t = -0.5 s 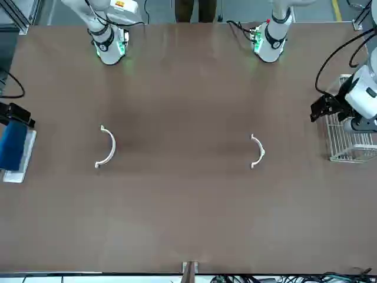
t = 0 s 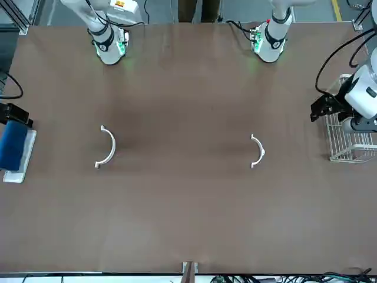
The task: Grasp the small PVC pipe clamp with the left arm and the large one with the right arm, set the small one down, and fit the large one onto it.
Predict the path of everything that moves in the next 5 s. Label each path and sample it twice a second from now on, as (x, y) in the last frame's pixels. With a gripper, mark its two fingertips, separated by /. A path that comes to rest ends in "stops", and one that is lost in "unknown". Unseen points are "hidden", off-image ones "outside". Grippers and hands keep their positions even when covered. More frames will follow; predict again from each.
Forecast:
large white pipe clamp: (106, 147) (106, 147) (106, 147) (106, 147) (106, 147) (105, 147) (104, 146) (98, 146) (90, 147) (92, 152) (119, 150)
small white pipe clamp: (258, 151) (258, 151) (258, 151) (258, 151) (258, 151) (258, 151) (258, 151) (232, 147) (199, 140) (180, 142) (178, 147)
left gripper: (32, 128)/(34, 121) (61, 133)/(63, 127) (89, 138)/(93, 133) (113, 144)/(118, 140) (112, 147)/(119, 144) (112, 148)/(116, 147) (111, 147)/(115, 146) (106, 147)/(110, 146) (99, 147)/(104, 145) (102, 153)/(107, 151) (128, 153)/(133, 151)
right gripper: (312, 122)/(311, 116) (297, 132)/(295, 125) (281, 141)/(279, 135) (266, 150)/(263, 144) (263, 153)/(256, 148) (264, 152)/(259, 150) (264, 153)/(259, 150) (239, 148)/(233, 146) (206, 142)/(201, 140) (188, 144)/(183, 142) (185, 148)/(180, 146)

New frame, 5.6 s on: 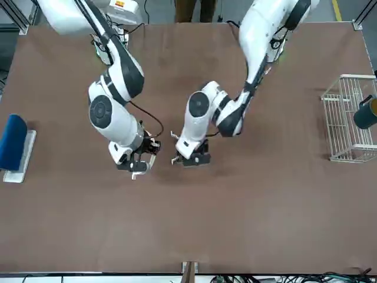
large white pipe clamp: (144, 152) (163, 150) (178, 148) (180, 148) stops
left gripper: (153, 153)/(158, 152) (171, 150)/(177, 148) (186, 147)/(191, 146) (188, 147)/(192, 146) (188, 147)/(192, 146) (188, 147)/(192, 146) (187, 148)/(192, 146) (185, 150)/(192, 148) (156, 158)/(161, 150) (102, 151)/(106, 142) (46, 134)/(48, 126)
right gripper: (186, 155)/(178, 152) (225, 162)/(221, 156) (268, 146)/(265, 139) (294, 125)/(292, 118) (299, 122)/(297, 116) (304, 120)/(302, 113) stops

